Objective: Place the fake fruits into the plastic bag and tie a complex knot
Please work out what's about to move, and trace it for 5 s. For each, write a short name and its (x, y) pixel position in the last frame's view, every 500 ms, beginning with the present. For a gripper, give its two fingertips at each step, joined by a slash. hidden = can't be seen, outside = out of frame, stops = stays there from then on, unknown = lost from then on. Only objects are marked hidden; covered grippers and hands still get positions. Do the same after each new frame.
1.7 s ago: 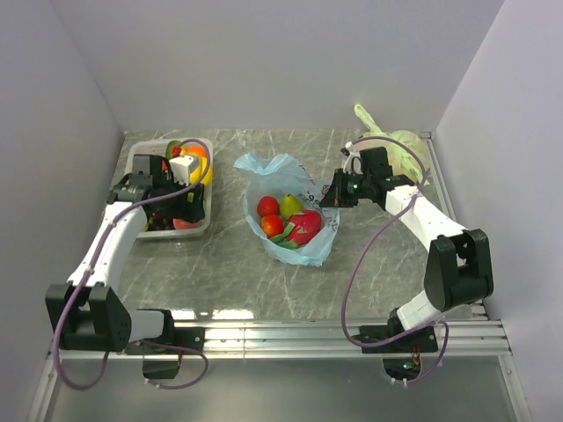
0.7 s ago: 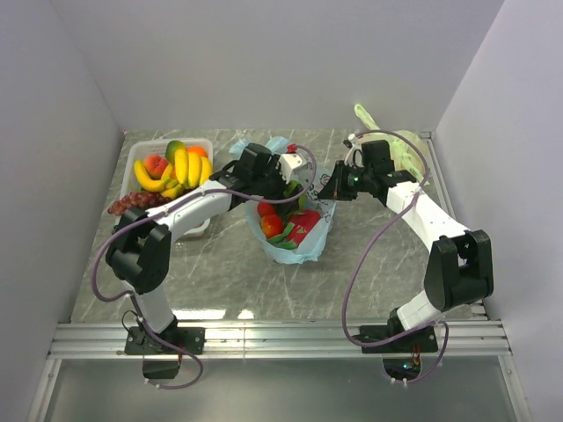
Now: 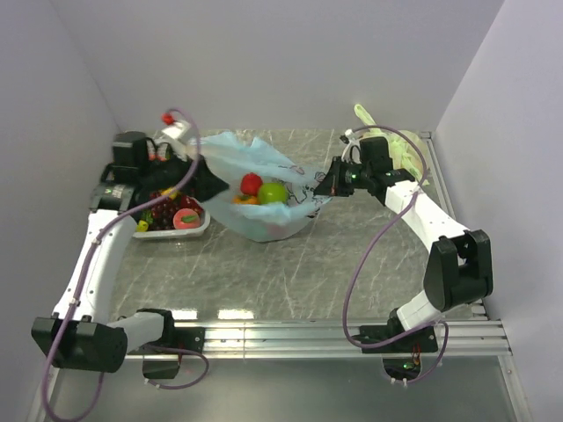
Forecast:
light blue plastic bag: (262, 188) (269, 192) (276, 195) (283, 199) (281, 200) (281, 200) (281, 200) (281, 200) (281, 199) (275, 202) (266, 207)
green apple: (273, 194) (268, 202) (263, 210) (258, 218) (256, 222) (256, 222) (256, 222) (256, 223) (256, 225) stops
pink peach: (186, 220) (186, 220) (186, 220) (186, 220) (186, 220) (186, 220) (181, 215) (211, 201) (258, 194) (254, 203) (238, 211)
robot's left gripper: (211, 172)/(229, 185) (194, 175)/(212, 185) (158, 163)/(182, 164) (156, 206)/(178, 211) (174, 210)/(193, 220) (182, 212)/(199, 223) (177, 202)/(193, 212) (197, 193)/(209, 205) (268, 180)/(277, 194) (267, 174)/(279, 194) (275, 182)/(275, 210)
robot's right gripper: (316, 191)/(316, 191) (320, 197)/(320, 197) (349, 197)/(349, 197) (342, 202)/(342, 202) (341, 203)/(341, 203) (341, 203)/(341, 203) (341, 203)/(341, 203) (339, 202)/(339, 202) (334, 198)/(334, 198) (328, 193)/(328, 193) (317, 188)/(317, 188)

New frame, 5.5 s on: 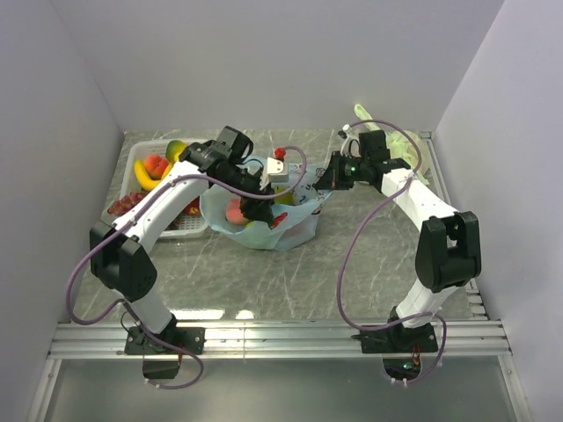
light blue plastic bag: (266, 207) (281, 202) (280, 205) (277, 207) (274, 204) (285, 207) (298, 214) (302, 217) (307, 202) (307, 203) (304, 223)
green apple: (254, 229) (274, 225) (283, 233) (287, 235) (292, 228) (304, 228) (314, 234) (317, 237) (320, 225) (312, 226) (303, 235)
pink peach: (238, 211) hidden (252, 232) (254, 231) (260, 230) (270, 235) (279, 242) (282, 245) (281, 226) (273, 221) (268, 235)
robot's left gripper: (276, 210)/(276, 222) (313, 201)/(313, 201) (334, 183)/(334, 183) (335, 185)/(335, 185) (334, 172)/(334, 172) (262, 114)/(274, 129) (228, 169)/(243, 186) (255, 205)/(264, 219) (259, 165)/(259, 165) (232, 160)/(232, 160) (232, 209)/(232, 209)
robot's right gripper: (315, 187)/(315, 187) (305, 172)/(321, 173) (351, 172)/(372, 155) (314, 194)/(329, 165) (304, 191)/(307, 186) (326, 177)/(326, 177) (326, 200)/(326, 200) (327, 202)/(327, 202) (339, 191)/(339, 191) (354, 185)/(354, 185) (348, 196)/(348, 196)

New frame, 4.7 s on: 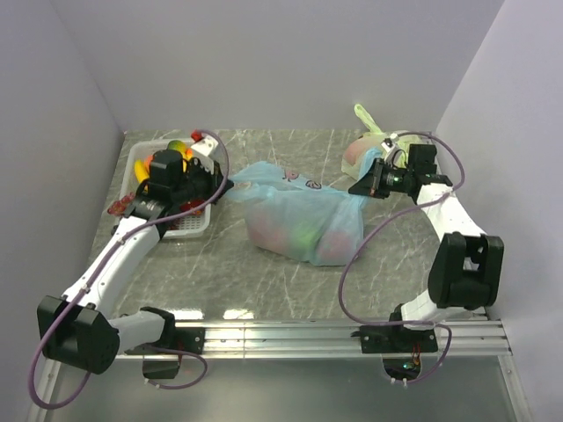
light blue plastic bag: (304, 215) (304, 226) stops
robot's left gripper: (232, 183)/(232, 183) (231, 224)/(231, 224) (237, 186)/(237, 186) (249, 194)/(249, 194) (252, 203)/(252, 203) (253, 200)/(253, 200) (251, 184)/(251, 184) (233, 178)/(249, 190) (231, 193)/(246, 207) (260, 197)/(260, 197) (258, 205)/(258, 205)
robot's right gripper: (350, 190)/(350, 190) (344, 207)/(344, 207) (351, 187)/(358, 188) (333, 164)/(352, 143) (264, 196)/(268, 163) (255, 217)/(250, 185) (253, 217)/(252, 196) (253, 212)/(253, 212) (252, 214)/(252, 214) (253, 215)/(254, 211) (278, 187)/(287, 169)

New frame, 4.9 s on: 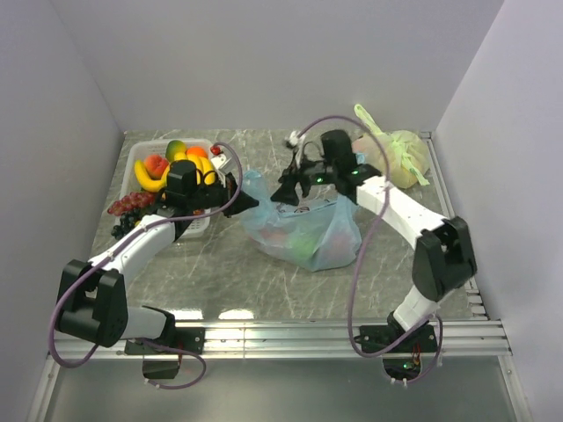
green apple: (303, 244) (303, 244) (302, 244) (302, 244) (301, 251) (299, 258) stops
robot's left gripper: (259, 203)/(259, 203) (258, 206)/(258, 206) (258, 204)/(258, 204) (261, 204)/(261, 204) (292, 211)/(292, 211) (302, 209)/(302, 209) (302, 211)/(302, 211) (301, 209)/(301, 209) (302, 209)/(302, 209) (302, 202)/(301, 210) (292, 189)/(293, 204)
robot's right gripper: (270, 199)/(278, 182) (341, 184)/(362, 173) (341, 200)/(358, 202) (331, 200)/(333, 200) (307, 205)/(307, 205) (305, 212)/(305, 211) (300, 221)/(303, 211) (303, 231)/(305, 211) (298, 229)/(302, 213) (298, 213)/(298, 213) (298, 211)/(298, 211)

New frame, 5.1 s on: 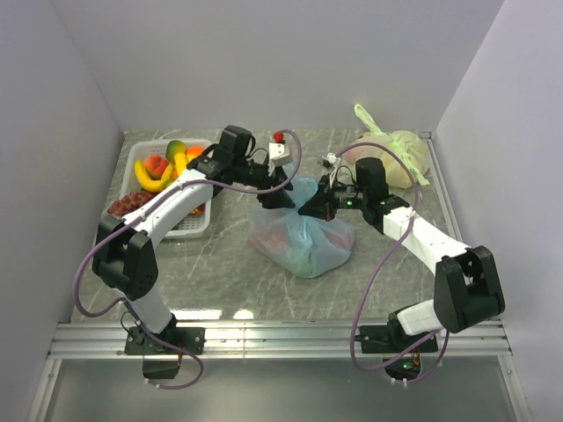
robot's left gripper: (293, 190)/(295, 205) (300, 199)/(300, 199) (299, 202)/(299, 202) (299, 198)/(298, 209) (286, 201)/(296, 219) (298, 210)/(298, 211) (284, 206)/(284, 206) (284, 207)/(284, 207) (283, 206)/(283, 206) (284, 203)/(284, 203) (295, 209)/(295, 209)
robot's right gripper: (298, 211)/(298, 211) (299, 223)/(305, 214) (299, 223)/(308, 209) (299, 212)/(299, 212) (300, 208)/(300, 208) (300, 210)/(303, 208) (302, 219)/(310, 208) (300, 210)/(316, 196) (298, 211)/(317, 193) (305, 207)/(305, 207) (295, 214)/(297, 207)

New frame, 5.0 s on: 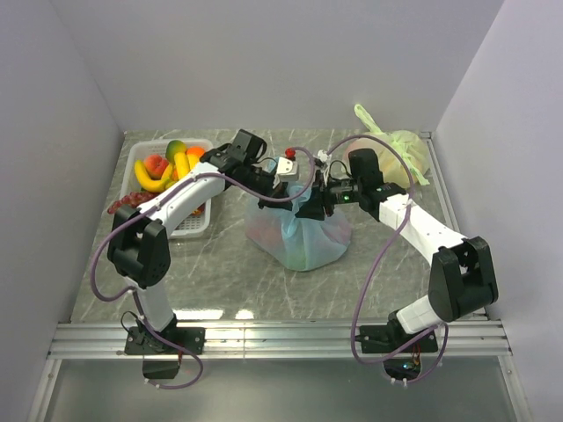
light blue plastic bag: (298, 224) (298, 225) (298, 224) (297, 224) (297, 224) (297, 225) (299, 225) (306, 222) (309, 221) stops
green apple: (297, 256) (297, 257) (297, 257) (297, 257) (297, 257) (297, 256) (295, 252) (291, 242) (289, 237) stops
pink peach: (266, 232) (265, 232) (265, 232) (265, 232) (265, 232) (265, 232) (267, 229) (274, 223) (277, 220) hidden hidden
robot's left gripper: (295, 209)/(295, 209) (295, 212)/(295, 212) (269, 180)/(270, 192) (269, 146)/(272, 164) (279, 161)/(279, 169) (265, 173)/(265, 173) (280, 220)/(280, 220) (290, 215)/(290, 215) (297, 212)/(297, 212) (306, 213)/(306, 213) (309, 212)/(309, 212)
robot's right gripper: (295, 214)/(297, 207) (294, 207)/(294, 207) (296, 207)/(296, 207) (296, 211)/(296, 211) (296, 212)/(296, 212) (295, 205)/(295, 205) (291, 198)/(291, 198) (293, 199)/(293, 199) (295, 202)/(295, 202) (307, 209)/(313, 209) (320, 195)/(323, 195)

